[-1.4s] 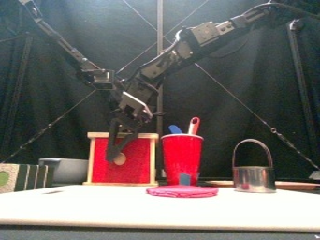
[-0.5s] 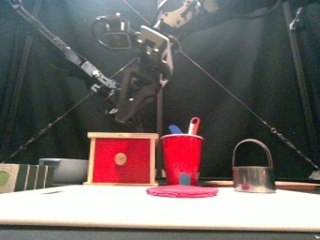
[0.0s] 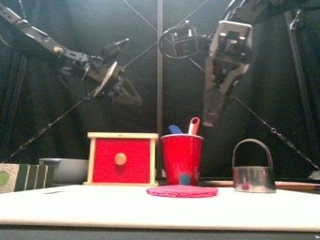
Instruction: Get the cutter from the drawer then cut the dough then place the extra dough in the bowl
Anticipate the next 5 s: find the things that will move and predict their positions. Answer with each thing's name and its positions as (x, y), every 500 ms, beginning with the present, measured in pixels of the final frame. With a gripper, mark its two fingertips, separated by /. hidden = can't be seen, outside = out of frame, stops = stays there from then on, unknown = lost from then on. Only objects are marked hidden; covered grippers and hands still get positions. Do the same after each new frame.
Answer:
round metal dough cutter: (254, 170) (246, 161) (238, 152) (216, 148) (187, 153) (181, 159) (181, 160) stops
left gripper: (142, 102)/(138, 105) (138, 96)/(134, 100) (134, 90)/(130, 95) (127, 92)/(124, 98) (118, 103)/(115, 110) (114, 109)/(110, 116) (113, 110)/(109, 117) (112, 112)/(108, 118) (111, 113)/(107, 119) (114, 111)/(110, 117) (130, 96)/(127, 107)
right gripper: (206, 126)/(211, 125) (216, 129)/(220, 128) (226, 133)/(228, 131) (215, 135)/(216, 133) (187, 139)/(189, 137) (182, 145)/(183, 142) (182, 148)/(183, 145) (182, 152)/(182, 148) (179, 146)/(180, 142) (185, 123)/(188, 122) (202, 104)/(206, 108)

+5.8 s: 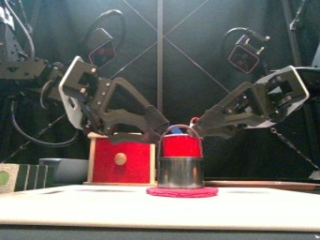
left gripper: (170, 124)/(160, 140) (163, 127)/(156, 143) (175, 127)/(165, 143) (178, 133)/(170, 147) (176, 145)/(170, 153) (174, 150)/(170, 155) (174, 152)/(170, 156) (174, 154)/(169, 157) (173, 156)/(169, 159) (173, 158)/(169, 160) (174, 159)/(169, 161)
right gripper: (193, 123)/(189, 133) (193, 123)/(185, 136) (191, 150)/(186, 151) (186, 148)/(181, 152) (186, 150)/(181, 153) (189, 153)/(185, 154) (189, 154)/(185, 155) (189, 155)/(185, 156) (189, 156)/(185, 157) (189, 157)/(185, 159) (189, 158)/(185, 160)

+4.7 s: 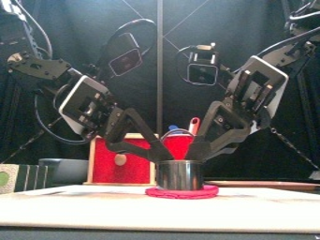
left gripper: (174, 158)/(169, 161) (174, 159)/(170, 162) (174, 160)/(170, 162) (174, 160)/(170, 162) (174, 161)/(170, 163) (174, 161)/(170, 163) (174, 161)/(170, 163) (175, 159)/(169, 162) (176, 157)/(169, 161) (175, 151)/(167, 157) (174, 140)/(165, 150)
right gripper: (189, 158)/(185, 159) (189, 159)/(185, 160) (190, 160)/(186, 161) (190, 160)/(186, 162) (190, 161)/(186, 162) (190, 161)/(186, 162) (191, 161)/(186, 162) (192, 160)/(186, 162) (194, 159)/(187, 161) (197, 157)/(188, 161) (202, 155)/(189, 160)

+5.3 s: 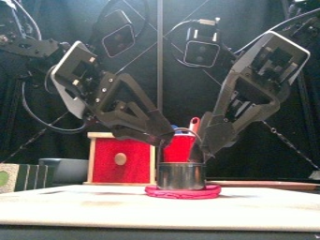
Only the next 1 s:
left gripper: (174, 134)/(164, 145) (166, 136)/(158, 147) (159, 145)/(154, 151)
right gripper: (206, 153)/(190, 160) (188, 145)/(177, 156) (185, 148)/(176, 157)

